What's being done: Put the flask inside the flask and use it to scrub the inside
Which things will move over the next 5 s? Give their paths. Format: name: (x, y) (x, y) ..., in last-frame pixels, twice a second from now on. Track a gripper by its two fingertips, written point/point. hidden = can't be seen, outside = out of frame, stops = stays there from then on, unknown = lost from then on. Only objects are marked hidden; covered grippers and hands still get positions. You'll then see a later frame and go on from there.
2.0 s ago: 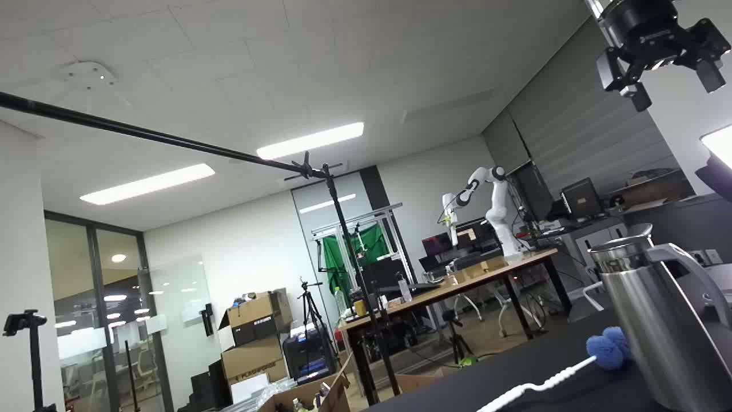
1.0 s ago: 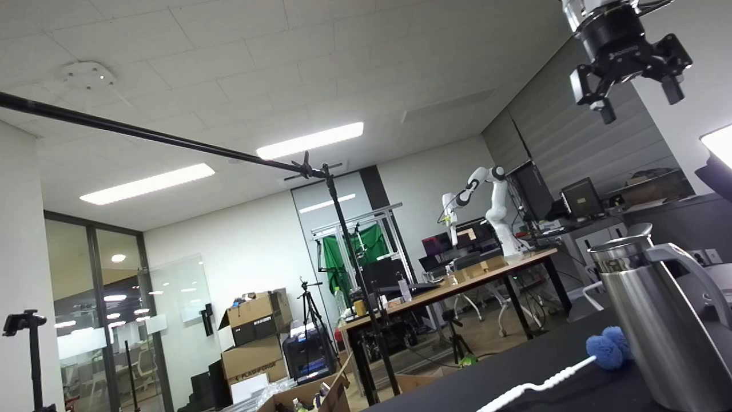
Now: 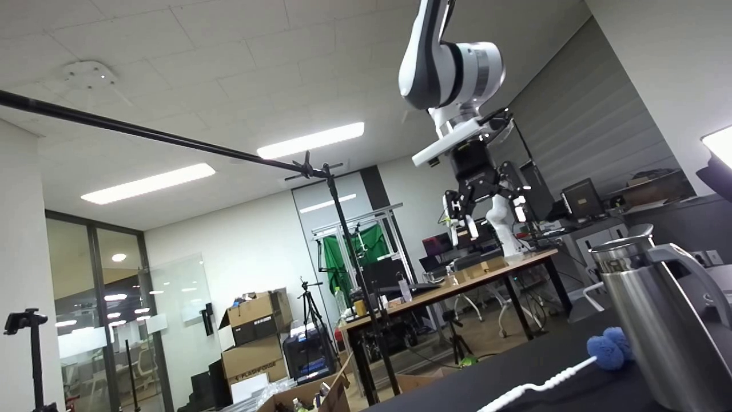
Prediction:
white bottle brush with blue head: (560, 375) (560, 375) (560, 375) (560, 375) (560, 375) (560, 375) (560, 375) (560, 375) (556, 362) (541, 334) (492, 273)
gripper: (518, 223)/(475, 237) (512, 226)/(470, 240) (497, 239)/(462, 246) (483, 285)/(458, 277) (499, 334)/(471, 324) (527, 373)/(494, 364) (527, 392)/(493, 382) (520, 407)/(496, 399) (513, 403)/(504, 401) (502, 348)/(494, 347) (459, 269)/(452, 269)

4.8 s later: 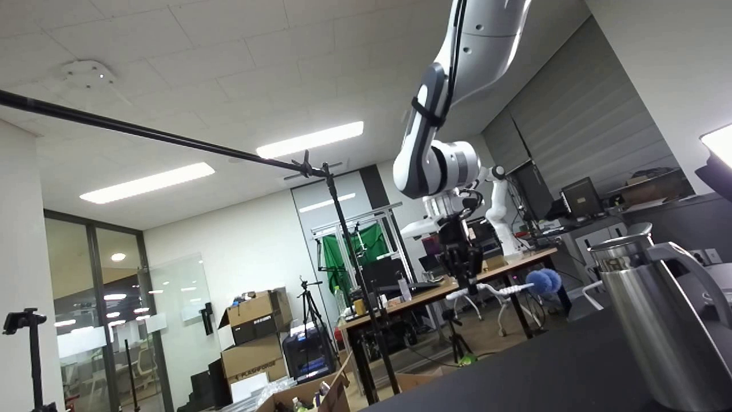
white bottle brush with blue head: (509, 288) (470, 250) (471, 215) (495, 189) (494, 171) (510, 166) (526, 161) (541, 151) (556, 141) (569, 155) (582, 171)
gripper: (474, 295)/(467, 294) (441, 241)/(434, 240) (447, 189)/(439, 190) (468, 151)/(459, 154) (470, 122)/(460, 126) (483, 113)/(474, 118) (497, 104)/(487, 110) (504, 89)/(494, 96) (521, 77)/(510, 86) (541, 82)/(530, 91) (550, 103)/(539, 112)

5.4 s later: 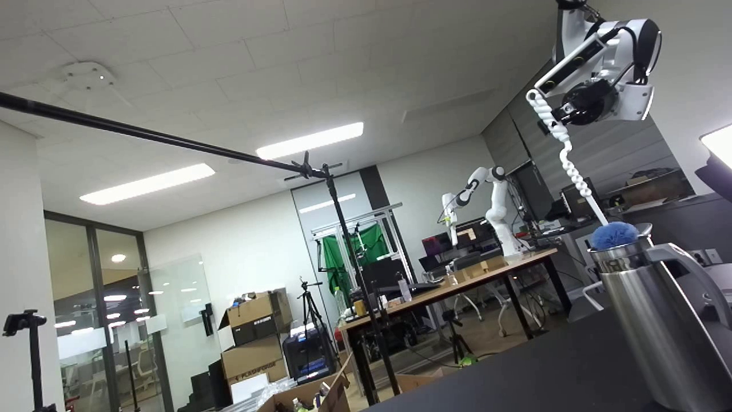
white bottle brush with blue head: (587, 190) (595, 215) (610, 271) (612, 283) stops
gripper: (556, 120)/(544, 128) (566, 148)/(554, 155) (585, 156)/(555, 176) (578, 135)/(532, 168) (574, 168)/(532, 200) (546, 209)/(507, 231) (538, 209)/(497, 228) (566, 175)/(524, 206) (585, 182)/(541, 210) (595, 189)/(551, 215) (588, 195)/(550, 224)

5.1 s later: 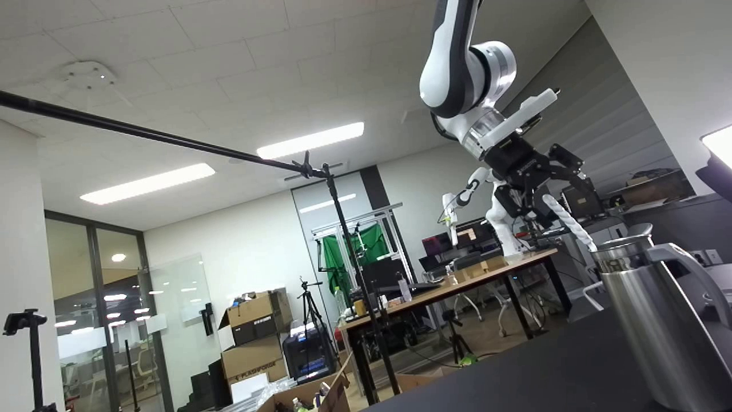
white bottle brush with blue head: (612, 283) (612, 283) (613, 283) (608, 280) (587, 238) (578, 223) (597, 266) (579, 236) (581, 244) (598, 278) (575, 242)
stainless steel flask with handle: (666, 323) (666, 323) (666, 323) (664, 324) (659, 326) (648, 327) (648, 327) (647, 328) (641, 328) (635, 328) (634, 331)
gripper: (587, 196)/(550, 226) (585, 205)/(559, 231) (576, 218)/(567, 226) (569, 220)/(561, 225) (542, 183)/(534, 187) (535, 165)/(527, 169) (576, 225)/(567, 228) (545, 182)/(536, 186) (537, 169)/(529, 172) (571, 223)/(562, 225) (527, 181)/(519, 185)

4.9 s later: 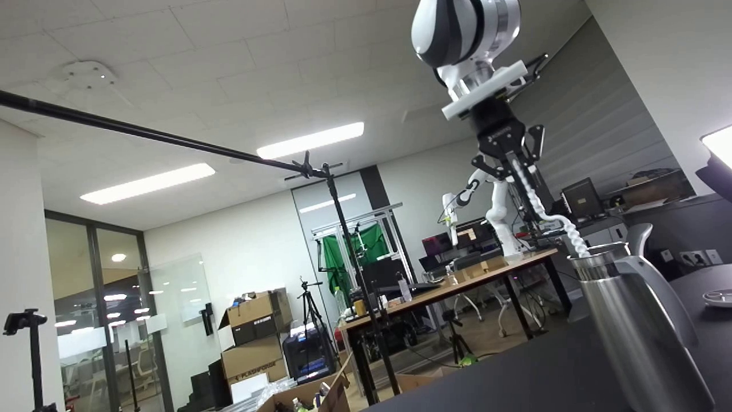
white bottle brush with blue head: (576, 244) (565, 233) (590, 285) (576, 266) (557, 246) (569, 287) (563, 269) (543, 230) (553, 265) (561, 295) (558, 299)
stainless steel flask with handle: (635, 331) (626, 331) (626, 331) (617, 329) (604, 327) (599, 335) stops
gripper: (533, 189)/(525, 192) (519, 172)/(511, 176) (556, 231)/(547, 234) (538, 189)/(530, 193) (519, 190)/(511, 193) (545, 229)/(537, 231) (527, 214)/(519, 217) (502, 176)/(494, 179) (543, 233)/(534, 236) (541, 236)/(531, 239) (550, 194)/(513, 211)

